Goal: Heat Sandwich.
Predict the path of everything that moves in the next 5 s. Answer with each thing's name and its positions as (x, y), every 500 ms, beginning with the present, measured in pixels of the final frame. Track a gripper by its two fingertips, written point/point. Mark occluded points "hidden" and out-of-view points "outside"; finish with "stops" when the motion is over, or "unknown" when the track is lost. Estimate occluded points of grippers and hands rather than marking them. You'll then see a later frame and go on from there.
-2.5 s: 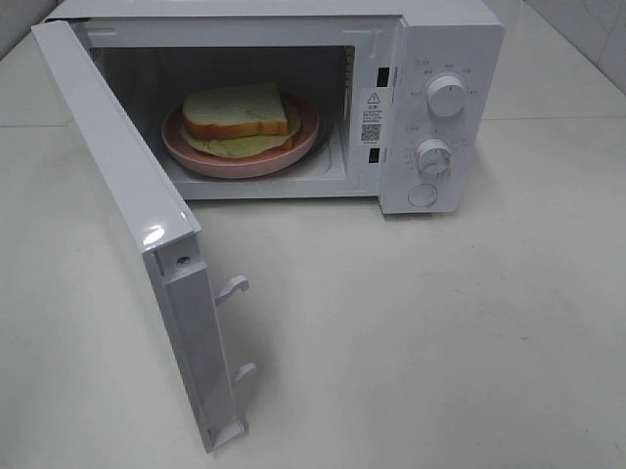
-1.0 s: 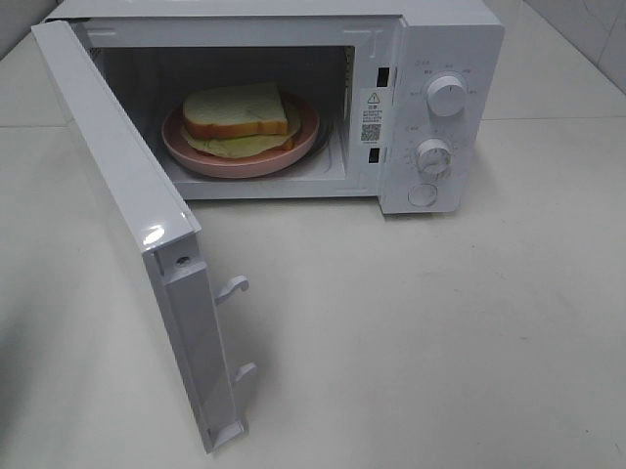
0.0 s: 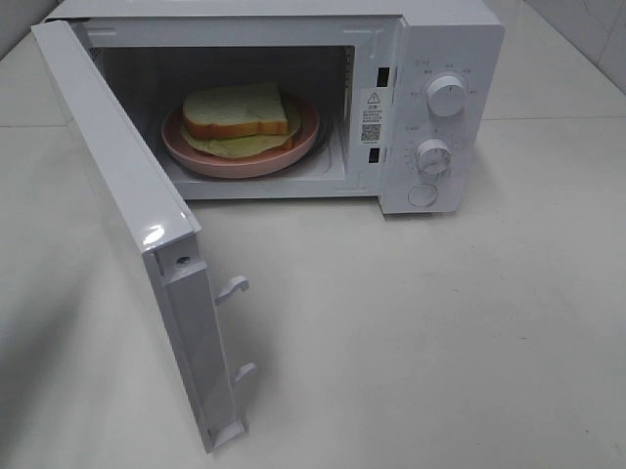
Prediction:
white microwave door: (134, 215) (152, 208) (169, 202) (187, 184) (206, 160) (224, 135) (232, 123) stops
left gripper: outside outside (119, 156)/(122, 166) (162, 139)/(165, 148) (232, 110)/(237, 118) (302, 82)/(308, 88) (349, 72)/(356, 77) (362, 72)/(368, 78) (362, 72)/(368, 78) (360, 80)/(367, 86) (348, 112)/(355, 118)

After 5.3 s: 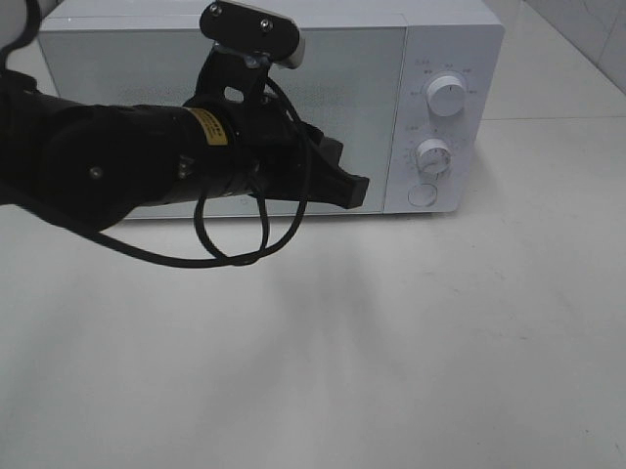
left gripper: (333, 143)/(341, 149) (286, 172)/(299, 182) (162, 137)/(179, 147) (12, 107)/(28, 115) outside outside outside outside outside outside outside

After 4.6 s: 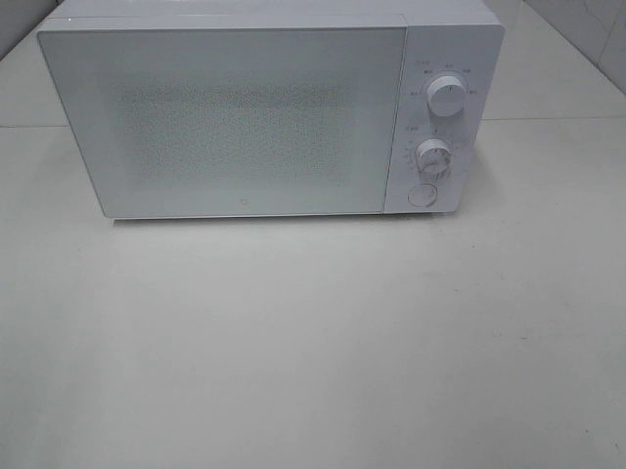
right gripper: outside outside outside outside outside outside (576, 72)/(585, 63) (541, 105)/(551, 96) (481, 148)/(491, 140) (447, 190)/(457, 186) (437, 210)/(448, 208)

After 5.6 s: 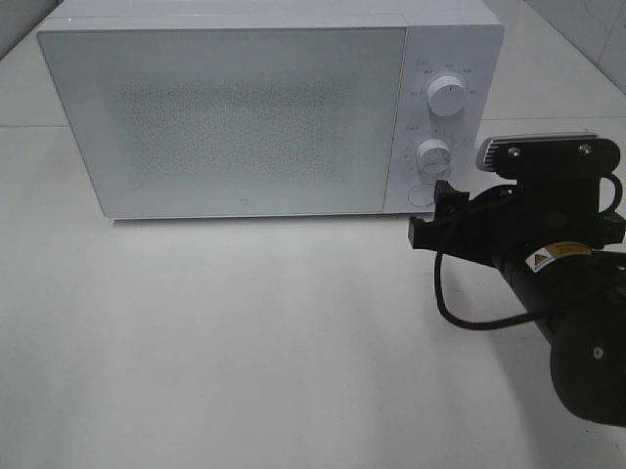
right gripper: (438, 185)/(453, 186) (426, 165)/(453, 167) (413, 150)/(456, 152) (401, 151)/(461, 155) (415, 153)/(451, 156) (415, 153)/(451, 156) (416, 150)/(450, 160) (424, 145)/(443, 167) (433, 141)/(433, 174) (437, 140)/(430, 174) (439, 140)/(427, 174)

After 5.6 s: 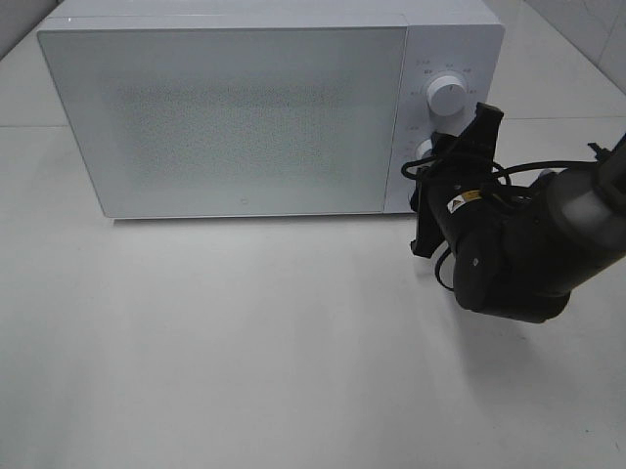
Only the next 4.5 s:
right gripper: (441, 140)/(424, 173) (441, 138)/(424, 178) (441, 130)/(418, 196) (431, 125)/(420, 206) (424, 147)/(439, 217) (416, 168)/(458, 228) (384, 217)/(423, 239) (457, 263)/(489, 246) (516, 288)/(548, 249) outside

